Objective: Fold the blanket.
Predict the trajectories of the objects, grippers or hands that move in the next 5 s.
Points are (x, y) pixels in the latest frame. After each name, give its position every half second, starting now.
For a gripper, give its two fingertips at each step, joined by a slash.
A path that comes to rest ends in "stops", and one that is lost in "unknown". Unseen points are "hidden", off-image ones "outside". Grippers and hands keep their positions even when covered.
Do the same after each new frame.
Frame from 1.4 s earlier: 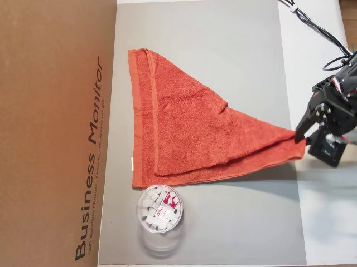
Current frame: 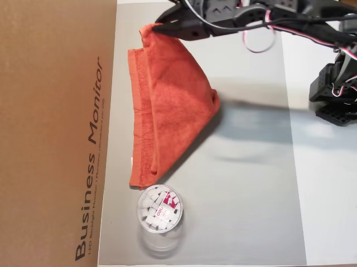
gripper: (152, 25)/(152, 25) (143, 23)/(143, 23) (144, 29)/(144, 29) (143, 25)/(144, 24) (137, 14)/(137, 14) (148, 8)/(148, 8) (171, 35)/(171, 35) (216, 72)/(216, 72) (248, 84)/(248, 84) (264, 93)/(264, 93) (265, 98)/(265, 98)

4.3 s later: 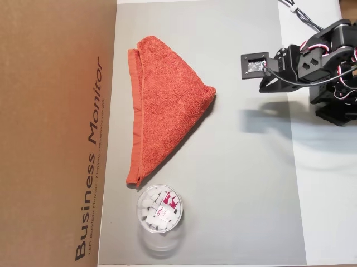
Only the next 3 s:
gripper: (259, 90)/(259, 90) (266, 97)/(266, 97) (261, 99)/(261, 99) (268, 101)/(268, 101) stops

